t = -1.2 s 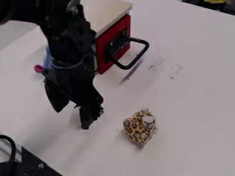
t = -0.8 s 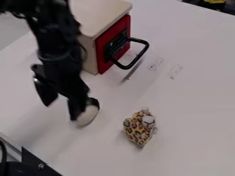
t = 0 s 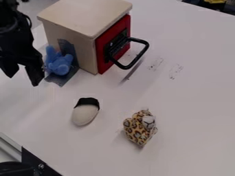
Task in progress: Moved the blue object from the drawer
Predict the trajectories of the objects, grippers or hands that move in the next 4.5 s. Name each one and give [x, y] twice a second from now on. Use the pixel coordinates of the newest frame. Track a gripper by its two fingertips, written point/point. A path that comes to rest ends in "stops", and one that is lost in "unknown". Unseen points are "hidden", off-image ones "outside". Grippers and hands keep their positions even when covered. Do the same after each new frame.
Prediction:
blue plush mouse: [56, 62] [56, 62] [57, 63] [58, 64] [53, 67] [48, 70] [63, 68] [108, 59] [152, 50] [188, 42]
black robot gripper: [11, 78]/[35, 86] [16, 67]/[39, 75] [21, 67]/[43, 74] [26, 73]/[45, 80] [28, 80]/[41, 84] [28, 88]/[35, 88] [47, 86]/[51, 84] [94, 68]/[98, 67] [141, 51]/[146, 50] [179, 37]/[184, 36]

